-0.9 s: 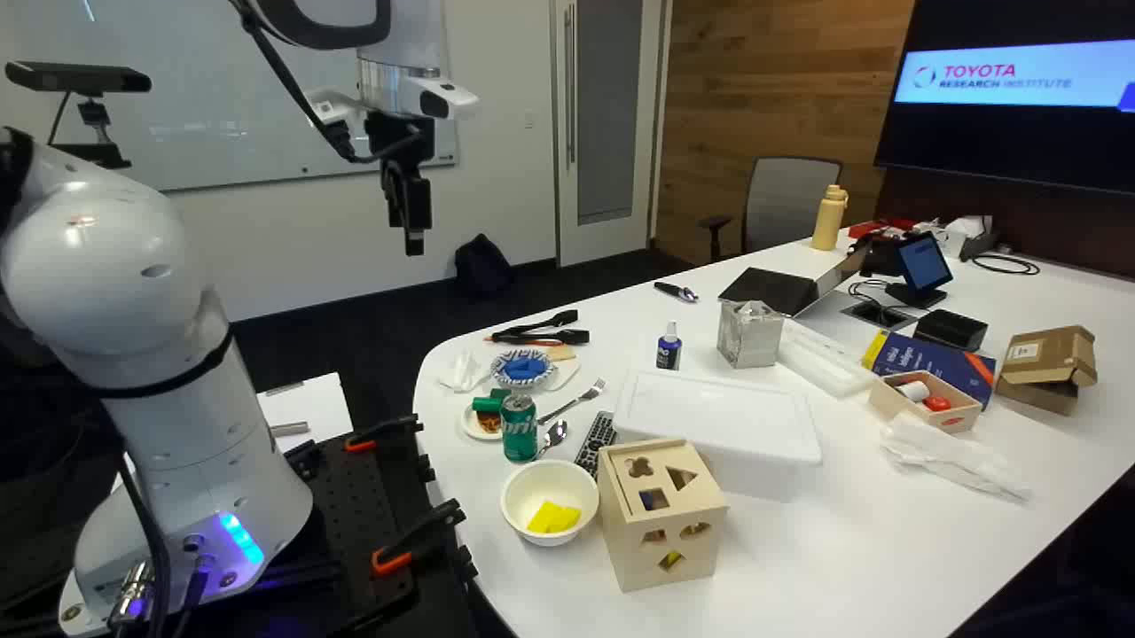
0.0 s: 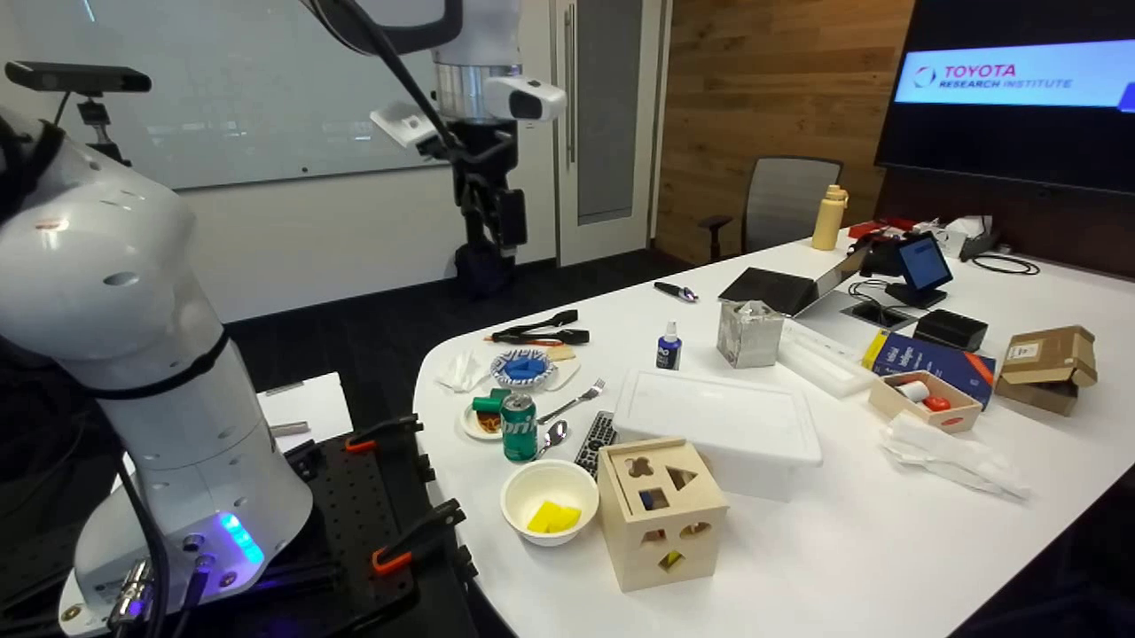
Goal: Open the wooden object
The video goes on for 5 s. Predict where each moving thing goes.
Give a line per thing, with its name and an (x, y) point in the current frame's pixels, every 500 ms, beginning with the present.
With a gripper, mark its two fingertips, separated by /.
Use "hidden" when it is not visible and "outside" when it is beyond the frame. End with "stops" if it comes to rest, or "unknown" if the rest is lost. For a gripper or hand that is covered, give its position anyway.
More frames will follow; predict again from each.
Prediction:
gripper: (504, 269)/(475, 243) (593, 347)/(557, 312) (644, 412)/(610, 371) (668, 459)/(640, 413) (672, 498)/(648, 448) (666, 507)/(643, 457) (664, 509)/(643, 459) (666, 508)/(646, 458) (677, 501)/(655, 452) (683, 502)/(661, 453) (693, 500)/(670, 452)

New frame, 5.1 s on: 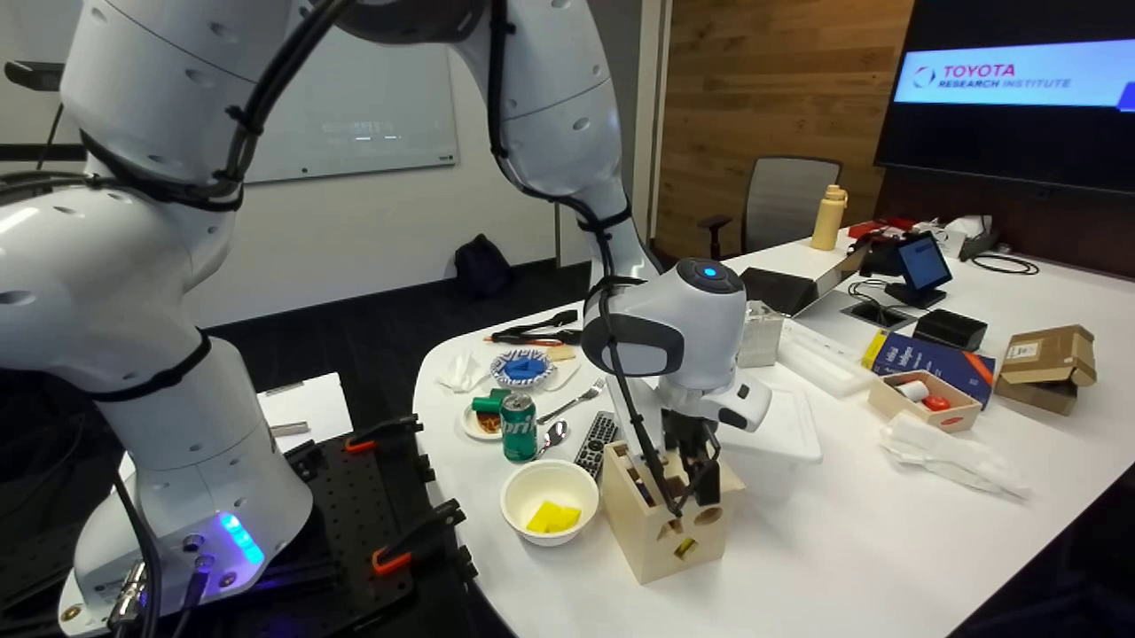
wooden shape sorter box: (672, 505) (681, 502) (689, 499) (697, 496) (701, 496) (707, 497) (711, 498) stops
gripper: (694, 500)/(672, 451) (703, 496)/(680, 449) (714, 490)/(690, 445) (724, 485)/(699, 441) (733, 480)/(708, 437) (742, 476)/(716, 435) (751, 474)/(723, 432) (755, 473)/(728, 431) (763, 470)/(735, 429) (765, 466)/(737, 425) (755, 402)/(726, 367)

